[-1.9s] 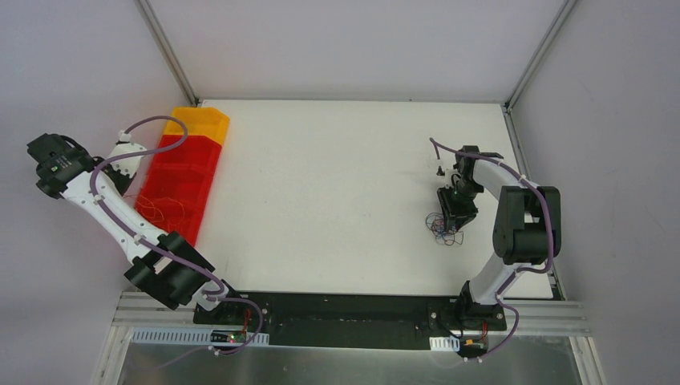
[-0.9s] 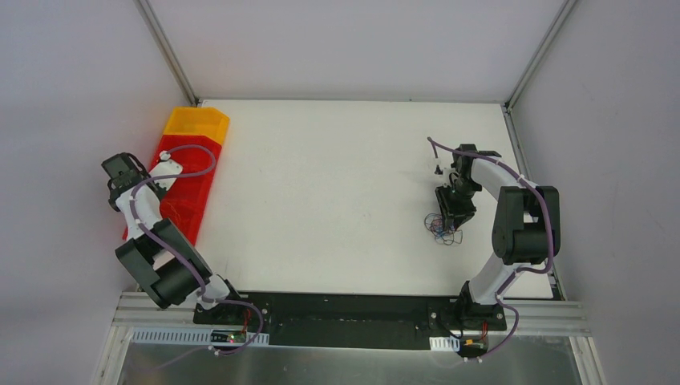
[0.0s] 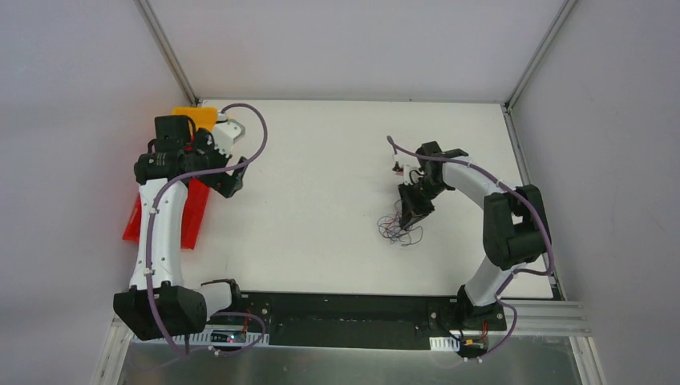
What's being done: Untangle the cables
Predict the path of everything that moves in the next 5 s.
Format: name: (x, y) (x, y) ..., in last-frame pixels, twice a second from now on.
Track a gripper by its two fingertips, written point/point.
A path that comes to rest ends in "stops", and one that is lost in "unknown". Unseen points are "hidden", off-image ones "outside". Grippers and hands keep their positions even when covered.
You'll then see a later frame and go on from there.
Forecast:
thin pink-red cable: (396, 227) (370, 217) (365, 219) (365, 221) (366, 223) (378, 223) (389, 223) (370, 220) (379, 217) (390, 221) (373, 224)
dark brown cable: (401, 230) (373, 222) (368, 223) (368, 226) (369, 227) (380, 227) (390, 228) (367, 224) (373, 223) (389, 224) (371, 229)
black cable: (400, 227) (371, 219) (365, 219) (365, 222) (367, 222) (379, 223) (390, 224) (367, 218) (374, 219) (389, 221) (371, 224)
blue cable: (397, 228) (369, 222) (364, 222) (364, 225) (364, 227) (374, 227) (386, 226) (366, 223) (376, 221) (389, 224) (371, 229)
robot's left gripper: (215, 165)/(242, 185) (324, 205)/(335, 220) (344, 211)/(351, 216) (341, 204)/(348, 204) (347, 217)/(351, 216) (330, 202)/(331, 202) (324, 208)/(335, 206) (355, 215)/(358, 214) (350, 204)/(350, 204) (335, 179)/(340, 179) (359, 212)/(367, 215)
robot's right gripper: (403, 227)/(403, 227) (373, 217)/(374, 217) (370, 220)/(370, 219) (371, 225)/(372, 224) (372, 224)/(372, 224) (385, 224)/(385, 224) (395, 225)/(395, 225) (373, 220)/(373, 220) (385, 217)/(386, 217) (400, 221)/(400, 221) (374, 223)/(374, 223)

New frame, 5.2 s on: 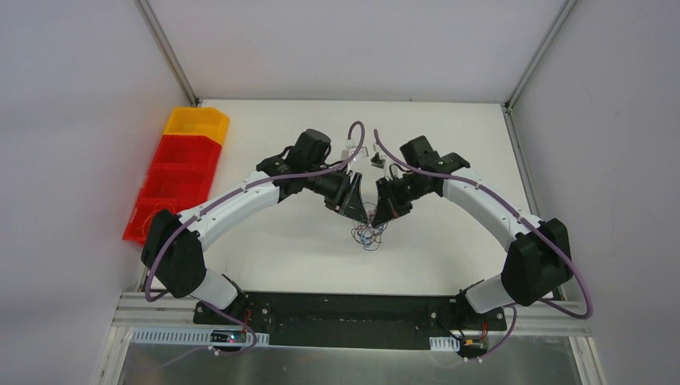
thin pink-red cable: (369, 229) (368, 229) (367, 229) (367, 229) (367, 229) (372, 210) (367, 185) (355, 173) (352, 169) (350, 165) (354, 172)
dark brown cable: (368, 234) (367, 233) (366, 233) (365, 233) (366, 234) (375, 229) (391, 224) (392, 225) (388, 225) (385, 225) (380, 225)
black cable: (368, 229) (367, 229) (366, 229) (365, 229) (366, 231) (375, 226) (391, 221) (393, 218) (388, 220) (386, 220) (382, 218)
blue cable: (368, 234) (367, 233) (366, 232) (365, 232) (366, 233) (375, 228) (391, 224) (391, 223) (386, 223) (382, 223) (375, 222)
robot's left gripper: (363, 217)/(369, 220) (355, 211)/(362, 214) (365, 217)/(371, 220) (378, 220)/(379, 220) (379, 223)/(379, 223) (386, 198)/(386, 198) (336, 134)/(336, 134) (325, 140)/(325, 140) (326, 132)/(326, 132) (317, 117)/(317, 117) (291, 166)/(311, 171)
robot's right gripper: (373, 225)/(374, 225) (373, 224)/(373, 224) (373, 225)/(373, 225) (372, 225)/(372, 225) (373, 224)/(373, 224) (377, 221)/(377, 221) (404, 218)/(406, 218) (397, 210)/(406, 209) (370, 205)/(388, 194) (374, 207)/(374, 207) (365, 175)/(365, 175)

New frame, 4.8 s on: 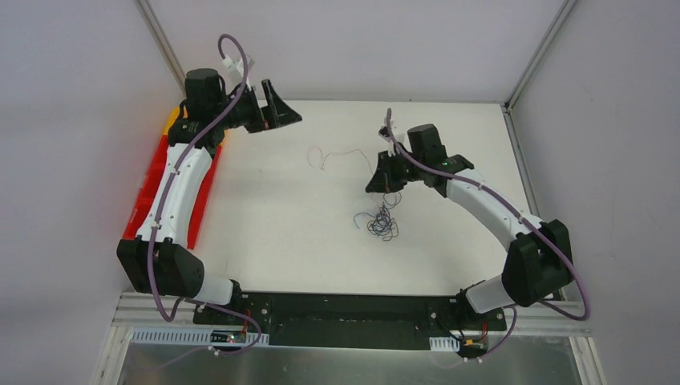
thin pink-red cable: (345, 166) (363, 179) (360, 181) (360, 185) (361, 189) (314, 182) (230, 153) (172, 164) (163, 180) (168, 184) hidden
robot's left gripper: (282, 121)/(302, 116) (326, 190)/(338, 210) (351, 197)/(361, 223) (326, 135)/(339, 160) (348, 173)/(359, 186) (330, 153)/(330, 153) (224, 131)/(225, 131) (163, 149)/(163, 150) (153, 166)/(153, 166) (156, 178)/(174, 181) (249, 157)/(272, 175)
robot's right gripper: (367, 189)/(367, 189) (363, 169)/(363, 169) (386, 114)/(386, 114) (375, 163)/(375, 163) (365, 184)/(365, 184) (361, 203)/(372, 196) (375, 198)/(395, 193) (379, 204)/(401, 199) (379, 205)/(401, 202) (380, 206)/(403, 203) (392, 222)/(416, 218)

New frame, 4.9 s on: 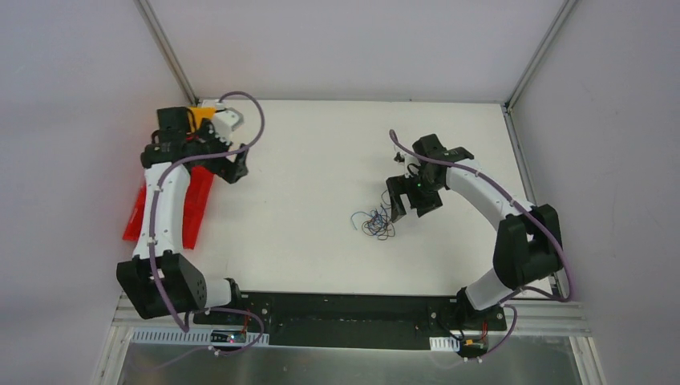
dark brown cable: (378, 225) (374, 228) (367, 227) (365, 226) (365, 226) (387, 218) (382, 216) (371, 221) (367, 219) (370, 209) (378, 185)
black cable: (380, 217) (375, 223) (368, 222) (367, 221) (367, 220) (391, 220) (384, 215) (373, 219) (368, 218) (374, 220) (382, 215)
blue cable: (372, 221) (371, 222) (365, 221) (364, 220) (364, 220) (393, 214) (388, 210) (376, 212) (372, 212) (381, 213) (390, 213)
robot's left gripper: (222, 153)/(246, 170) (311, 194)/(327, 204) (347, 213)/(358, 217) (356, 220)/(361, 222) (362, 225)/(363, 226) (350, 169)/(350, 169) (334, 164)/(342, 166) (357, 214)/(368, 213) (373, 210)/(375, 209) (381, 197)/(381, 196) (387, 157)/(387, 157)
robot's right gripper: (393, 220)/(417, 214) (383, 224)/(386, 224) (373, 220)/(373, 220) (371, 220)/(371, 220) (371, 220)/(371, 220) (401, 208)/(401, 208) (397, 205)/(397, 205) (383, 203)/(383, 203) (379, 204)/(379, 204) (384, 205)/(385, 205) (389, 214)/(391, 214)

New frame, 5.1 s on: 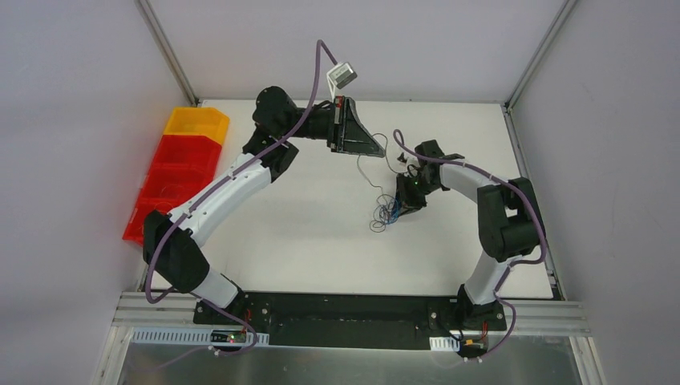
dark brown cable: (380, 177) (342, 147) (283, 141) (240, 137) (199, 133) (163, 127) (169, 125) (173, 123) hidden hidden hidden
black cable: (384, 214) (370, 223) stops
blue cable: (392, 213) (370, 228) stops
robot's left gripper: (386, 148)/(385, 148) (374, 114)/(373, 114) (298, 107)/(298, 107) (208, 114)/(209, 114) (176, 124)/(177, 124) (169, 102)/(170, 102) (175, 95)/(176, 95) (179, 116)/(180, 116) (179, 134)/(181, 135) (164, 124)/(195, 133) (211, 120)/(242, 136)
robot's right gripper: (392, 214)/(395, 215) (407, 214)/(417, 215) (400, 197)/(420, 198) (401, 202)/(424, 205) (402, 200)/(425, 203) (401, 201)/(424, 205) (400, 201)/(423, 206) (399, 203)/(422, 208) (399, 204)/(422, 209) (399, 203)/(423, 208) (421, 211)/(447, 202)

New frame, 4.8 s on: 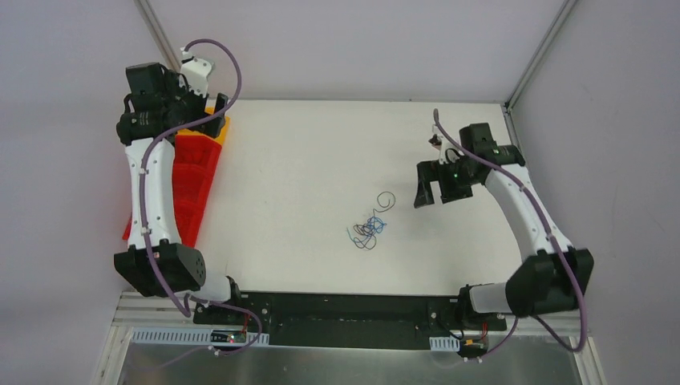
black cable: (370, 223) (370, 223) (367, 227) (349, 218) (336, 211) (332, 213) (339, 216) (357, 201) (359, 197) (345, 201) (338, 203)
blue cable: (370, 228) (370, 228) (366, 230) (352, 218) (342, 210) (337, 218) (343, 216) (364, 199) (367, 196) (358, 201) (349, 204)
robot's left gripper: (191, 105)/(224, 121) (248, 165)/(272, 179) (266, 196)/(286, 209) (283, 197)/(298, 207) (310, 198)/(319, 210) (322, 207)/(323, 226) (328, 220)/(328, 221) (333, 192)/(333, 193) (337, 138)/(338, 140) (320, 183)/(328, 211) (337, 193)/(338, 226)
robot's right gripper: (416, 205)/(441, 201) (409, 217)/(430, 210) (370, 226)/(387, 220) (360, 219)/(360, 219) (342, 205)/(342, 205) (340, 213)/(340, 213) (343, 211)/(343, 211) (370, 195)/(370, 195) (377, 196)/(377, 196) (364, 190)/(364, 190) (349, 196)/(349, 196)

